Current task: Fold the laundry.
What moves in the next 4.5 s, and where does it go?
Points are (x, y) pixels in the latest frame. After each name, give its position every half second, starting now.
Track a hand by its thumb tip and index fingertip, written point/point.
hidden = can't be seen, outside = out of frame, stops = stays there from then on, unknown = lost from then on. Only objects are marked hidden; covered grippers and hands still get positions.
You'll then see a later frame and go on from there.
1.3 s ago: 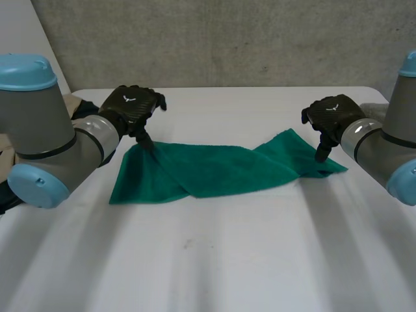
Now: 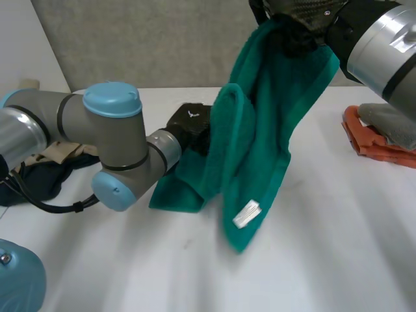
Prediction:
green towel: (248, 133) (231, 142) (213, 151) (220, 118) (195, 87) (203, 164) (205, 164) (212, 165) (218, 147) (223, 56)
left robot hand: (203, 153)/(218, 131) (169, 142)/(183, 101) (135, 131)/(148, 70) (171, 129)/(177, 117) (132, 127)/(138, 107) (119, 189)/(136, 146) (129, 186)/(144, 157) (98, 197)/(110, 178) (73, 207)/(83, 195) outside
right robot hand: (291, 53)/(274, 34) (277, 56)/(263, 38) (263, 58)/(251, 43) outside (294, 94)/(285, 79) (300, 175)/(289, 161) (306, 177)/(295, 164) (334, 186)/(319, 172) (358, 194)/(338, 178) outside

